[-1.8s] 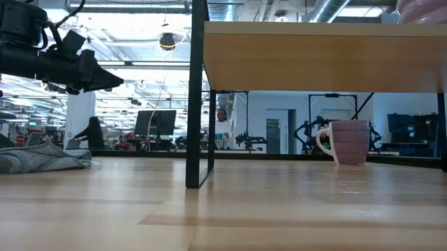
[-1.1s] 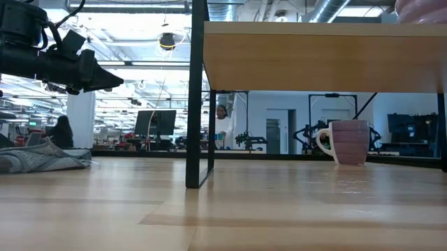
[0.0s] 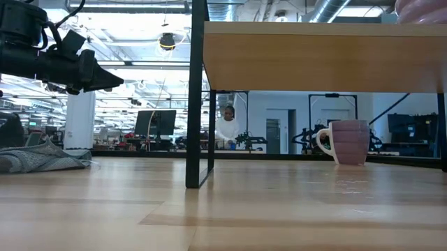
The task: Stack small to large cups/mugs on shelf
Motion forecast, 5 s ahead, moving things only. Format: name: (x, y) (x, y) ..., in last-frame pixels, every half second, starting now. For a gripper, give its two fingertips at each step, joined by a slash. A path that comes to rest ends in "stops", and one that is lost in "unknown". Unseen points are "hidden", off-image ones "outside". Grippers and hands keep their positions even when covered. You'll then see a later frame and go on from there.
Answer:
robot's right gripper: outside outside outside outside outside outside/(431, 6) outside/(413, 11) outside/(388, 14) (407, 7)/(375, 14) (408, 7)/(375, 14) (415, 3)/(382, 14)

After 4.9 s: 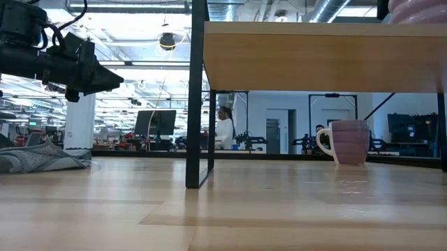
robot's right gripper: (414, 4)/(380, 14) outside/(391, 13) outside/(398, 11) outside outside outside/(392, 2) outside outside outside outside (336, 16)/(347, 16)

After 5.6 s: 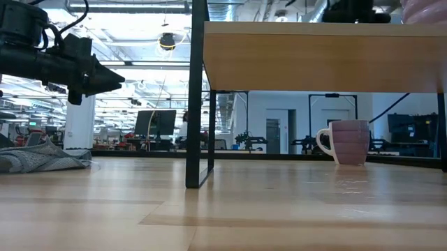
robot's right gripper: (347, 57)/(360, 57) (346, 83)/(353, 81) (337, 86)/(350, 84) (327, 87)/(337, 85) (325, 91)/(337, 89) (310, 106)/(322, 108) (314, 124)/(325, 124) (312, 125)/(325, 124) (309, 126)/(322, 125) (308, 127)/(322, 126) (312, 135)/(325, 133)

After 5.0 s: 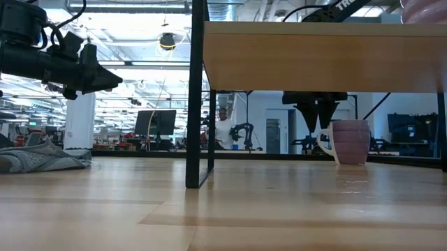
purple and white mug: (346, 142) (346, 142) (348, 142) (350, 142) (350, 142) (351, 142) (351, 142) (351, 142) (347, 141) (344, 141) (342, 134)
robot's right gripper: (312, 135)/(325, 133) (310, 134)/(323, 133) (320, 131)/(331, 130) (333, 128)/(342, 126) (311, 124)/(322, 123) (328, 102)/(338, 100) (339, 101)/(352, 102) (349, 126)/(360, 124) (351, 130)/(357, 129) stops

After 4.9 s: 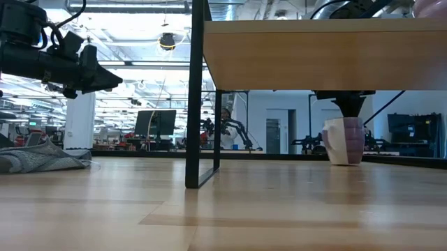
purple and white mug: (344, 141) (332, 109) (321, 69) (315, 11) (323, 4) (351, 6) (370, 7) (385, 7) (386, 7) (383, 7) (381, 8)
robot's right gripper: (353, 130)/(354, 130) (343, 109)/(343, 109) (327, 56)/(327, 56) (313, 8)/(313, 8) outside outside outside outside outside outside outside

